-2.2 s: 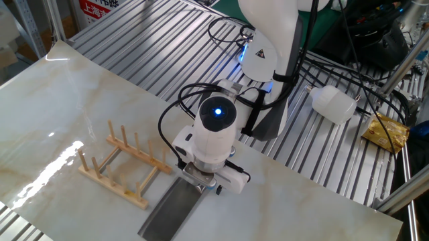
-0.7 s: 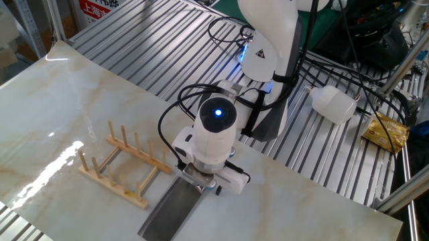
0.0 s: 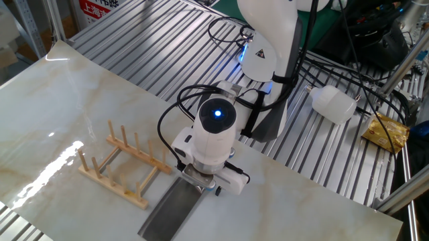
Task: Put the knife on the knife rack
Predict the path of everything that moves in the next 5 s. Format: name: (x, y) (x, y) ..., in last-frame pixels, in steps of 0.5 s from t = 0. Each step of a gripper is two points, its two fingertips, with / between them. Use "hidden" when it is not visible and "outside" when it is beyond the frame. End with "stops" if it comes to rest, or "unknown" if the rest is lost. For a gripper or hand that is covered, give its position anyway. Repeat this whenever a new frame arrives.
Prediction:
steel cleaver knife: (182, 200) (182, 200) (182, 200) (182, 200) (182, 200) (181, 199) (181, 195) (183, 191) (184, 187) (190, 185) (195, 182)
gripper: (190, 178)/(216, 193) (190, 178)/(216, 193) (190, 178)/(216, 193) (190, 178)/(216, 193) (200, 184)/(206, 187) (200, 181)/(205, 185) (200, 177)/(206, 181) (201, 173)/(207, 178) (206, 172)/(212, 176) (211, 170)/(216, 174) (215, 166)/(221, 170)

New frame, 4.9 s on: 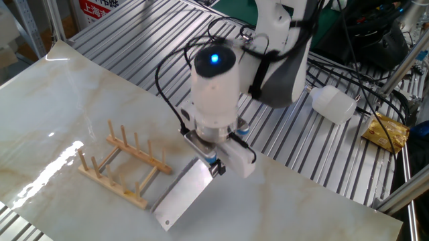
steel cleaver knife: (194, 182) (196, 180) (198, 180) (195, 178) (195, 172) (195, 169) (195, 171) (197, 173) (198, 170) (200, 163) (200, 155)
gripper: (215, 166)/(220, 171) (219, 165)/(223, 170) (220, 165)/(224, 169) (216, 162)/(220, 166) (216, 155)/(219, 159) (216, 153)/(219, 157) (217, 153)/(221, 155) (219, 153)/(222, 154) (219, 147)/(222, 148) (219, 144)/(223, 144) (219, 135)/(223, 135)

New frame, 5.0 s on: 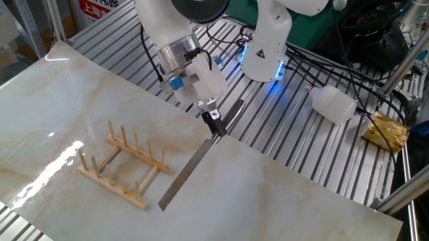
steel cleaver knife: (200, 155) (198, 149) (195, 144) (188, 142) (180, 140) (175, 139) stops
gripper: (219, 136)/(223, 136) (219, 132)/(223, 132) (215, 123)/(219, 122) (210, 120)/(213, 119) (201, 121)/(205, 120) (194, 120)/(198, 118) stops

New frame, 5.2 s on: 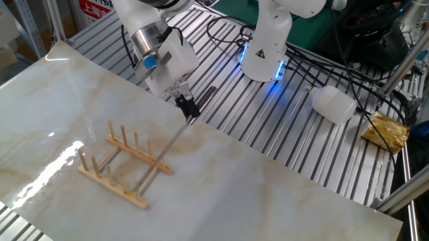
steel cleaver knife: (174, 140) (172, 139) (169, 134) (166, 128) (165, 128) (164, 132) (163, 134) (162, 135) (161, 137) (161, 139) (161, 142)
gripper: (193, 120)/(196, 118) (189, 119)/(192, 117) (180, 108)/(183, 106) (184, 108)/(187, 106) (181, 108)/(184, 106) (182, 112)/(184, 109) (181, 115)/(183, 112) (179, 115)/(182, 112) (177, 117)/(180, 115) (177, 120)/(180, 117) (177, 123)/(179, 120)

